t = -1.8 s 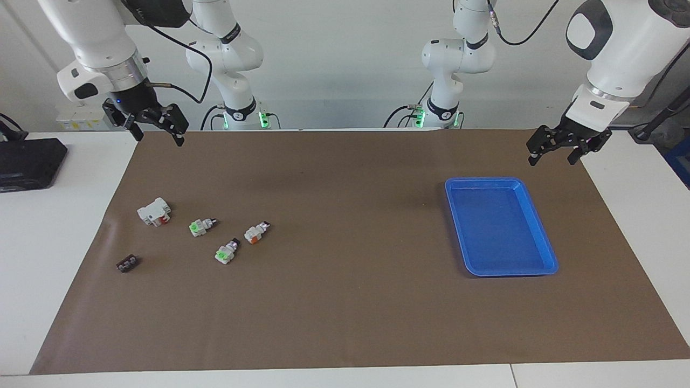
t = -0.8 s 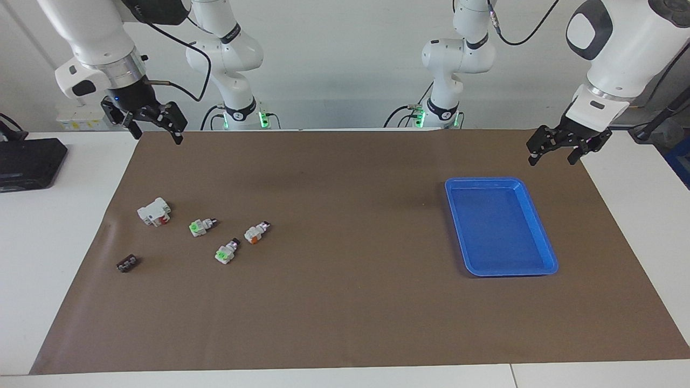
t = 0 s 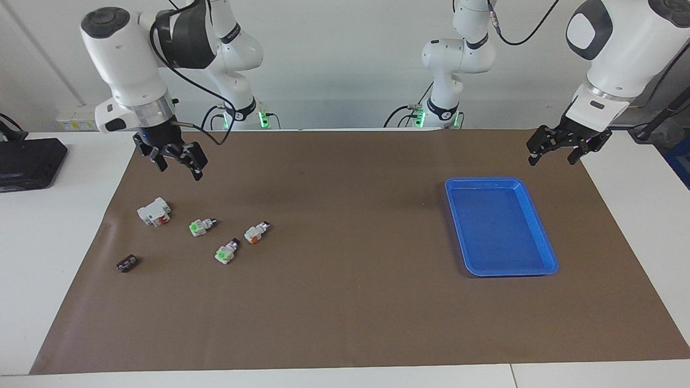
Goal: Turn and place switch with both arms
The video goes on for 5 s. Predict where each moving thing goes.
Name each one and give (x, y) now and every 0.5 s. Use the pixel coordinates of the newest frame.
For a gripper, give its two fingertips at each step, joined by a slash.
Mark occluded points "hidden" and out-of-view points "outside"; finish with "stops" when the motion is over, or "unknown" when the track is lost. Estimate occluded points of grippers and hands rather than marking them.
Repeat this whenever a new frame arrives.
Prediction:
white switch with orange end: (257, 232) (257, 232) (257, 232) (257, 232) (257, 232) (257, 232) (257, 232) (261, 231) (286, 210) (325, 181) (390, 151)
robot's right gripper: (161, 165)/(194, 173) (205, 205)/(232, 219) (230, 220)/(247, 240) (241, 220)/(257, 240) (244, 223)/(259, 242) (250, 224)/(263, 243) (248, 225)/(261, 244) (253, 233)/(258, 241) (275, 225)/(279, 232) (326, 184)/(331, 193) (396, 149)/(398, 159)

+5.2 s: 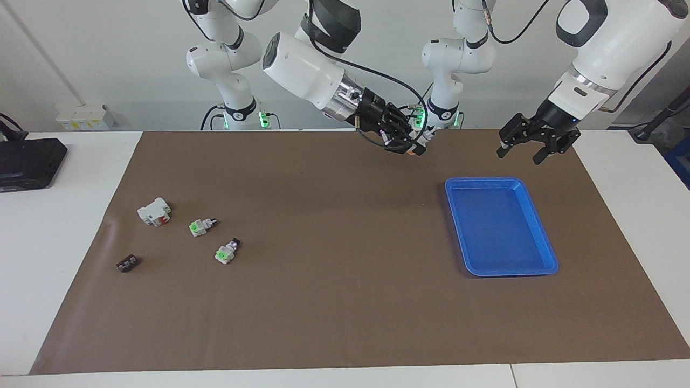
white switch with orange end: (418, 142) (417, 145) (412, 150) (410, 153) stops
robot's left gripper: (505, 158)/(540, 162) (485, 140)/(511, 154) (459, 127)/(475, 147) (434, 126)/(447, 144) (414, 139)/(427, 154) (427, 142)/(438, 155) (421, 141)/(431, 153) (414, 139)/(423, 150) (413, 141)/(421, 150) (414, 144)/(420, 151) (416, 148)/(418, 151)
robot's right gripper: (418, 144)/(419, 153) (413, 148)/(416, 157) (408, 153)/(409, 163) stops

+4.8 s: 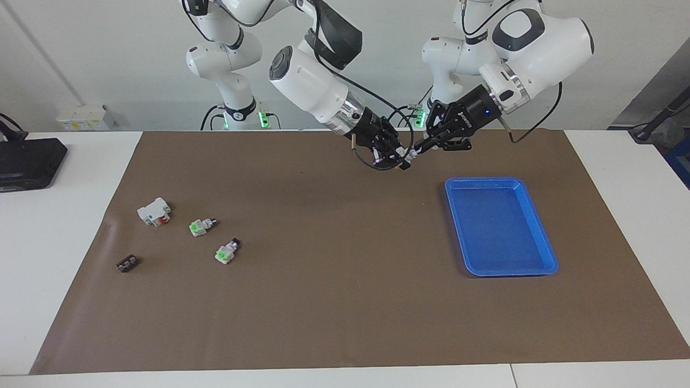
white switch with orange end: (408, 155) (408, 155) (407, 156) (405, 156) (405, 157) (405, 158) (404, 159) (405, 165) (417, 173) (480, 183) (527, 196)
robot's left gripper: (416, 147)/(419, 151) (415, 148)/(418, 151) (415, 148)/(417, 151) (414, 149)/(416, 150) (414, 150)/(415, 150) (414, 153)/(414, 151) (413, 154)/(413, 152) (413, 156)/(413, 154) (432, 167)/(432, 165) (508, 180)/(509, 179) (539, 188)/(541, 187)
robot's right gripper: (407, 157)/(407, 167) (406, 157)/(407, 168) (406, 158)/(406, 168) (405, 158)/(406, 168) (405, 159)/(405, 169) (403, 160)/(403, 171) (403, 161)/(403, 171) (403, 154)/(404, 173) (387, 150)/(394, 172) (338, 172)/(355, 186) (265, 194)/(295, 202)

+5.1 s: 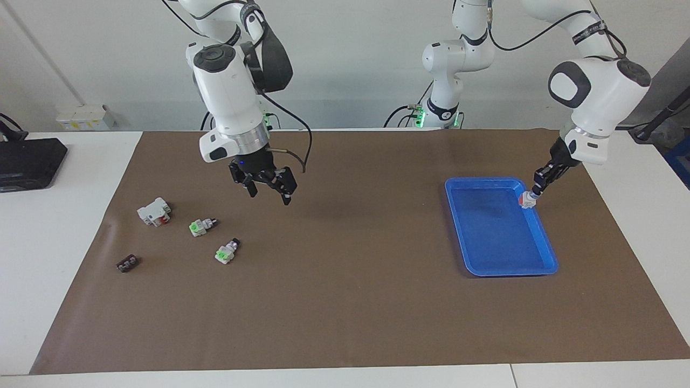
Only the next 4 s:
white switch with orange end: (528, 198) (522, 207) (517, 214) stops
robot's left gripper: (537, 191)/(540, 190) (526, 205)/(532, 203) (512, 204)/(536, 202) (507, 176)/(534, 177) (521, 162)/(555, 164) (516, 161)/(555, 164) (524, 165)/(563, 168) (514, 158)/(552, 160) (511, 157)/(549, 158)
robot's right gripper: (258, 195)/(288, 203) (209, 184)/(243, 188) (180, 152)/(217, 157) (157, 145)/(194, 150) (140, 142)/(179, 147) (143, 142)/(181, 147) (147, 134)/(185, 139) stops

